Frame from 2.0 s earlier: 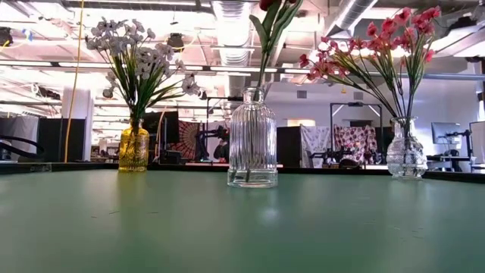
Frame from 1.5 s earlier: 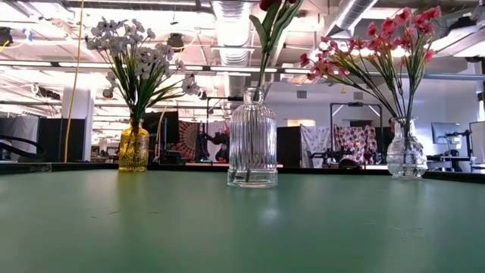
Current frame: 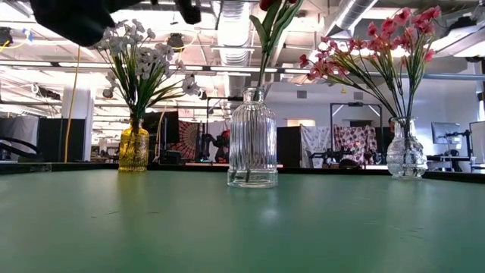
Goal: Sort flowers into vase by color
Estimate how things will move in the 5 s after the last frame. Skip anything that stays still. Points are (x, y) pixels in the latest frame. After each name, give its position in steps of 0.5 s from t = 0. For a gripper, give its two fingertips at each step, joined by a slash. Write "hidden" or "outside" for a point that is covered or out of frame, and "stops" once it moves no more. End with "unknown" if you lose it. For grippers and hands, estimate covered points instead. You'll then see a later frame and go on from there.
red tulip with green stem: (221, 9) (243, 13) hidden hidden hidden hidden hidden hidden hidden hidden hidden

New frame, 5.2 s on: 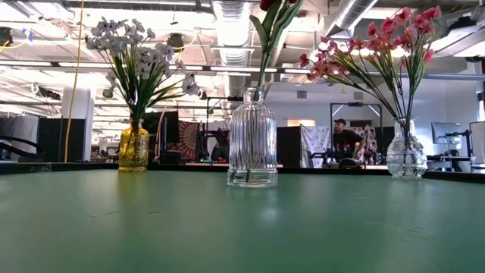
red tulip with green stem: hidden hidden hidden hidden (258, 13) (251, 15) (252, 24) (261, 61) (265, 78) stops
robot's left gripper: outside outside outside outside outside (251, 4)/(251, 4) (255, 13)/(255, 13) (266, 35)/(266, 35) (272, 51)/(272, 51) (267, 52)/(270, 50) (242, 48)/(247, 39)

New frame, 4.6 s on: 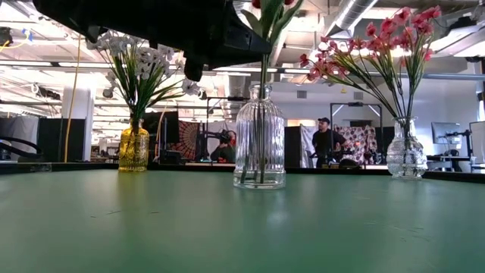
robot's left gripper: (266, 54)/(270, 50) (229, 44)/(234, 34) (181, 44)/(184, 30) (209, 37)/(212, 25) (210, 19)/(211, 7) (172, 24)/(171, 12) (148, 54)/(147, 43) (142, 71)/(141, 61) (134, 75)/(133, 70) (134, 80)/(134, 79) (134, 80)/(134, 79)
robot's right gripper: outside outside outside (389, 40)/(389, 45) (346, 32)/(346, 33) (331, 56)/(331, 56) (349, 66)/(349, 66) (354, 93)/(354, 93) (362, 87)/(362, 88) (367, 100)/(366, 101) (367, 101)/(366, 102)

